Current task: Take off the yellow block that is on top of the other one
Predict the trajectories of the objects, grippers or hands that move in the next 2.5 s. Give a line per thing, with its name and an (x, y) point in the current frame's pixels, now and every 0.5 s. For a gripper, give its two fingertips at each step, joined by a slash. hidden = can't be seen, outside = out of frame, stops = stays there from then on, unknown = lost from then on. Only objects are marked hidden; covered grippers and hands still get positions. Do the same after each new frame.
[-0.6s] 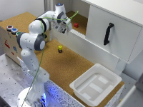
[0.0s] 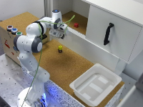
gripper: (64, 37)/(58, 34) (63, 37)/(57, 35) (58, 39)/(53, 35) (56, 40)/(51, 35) (58, 41)/(54, 38) (57, 42)/(57, 41)

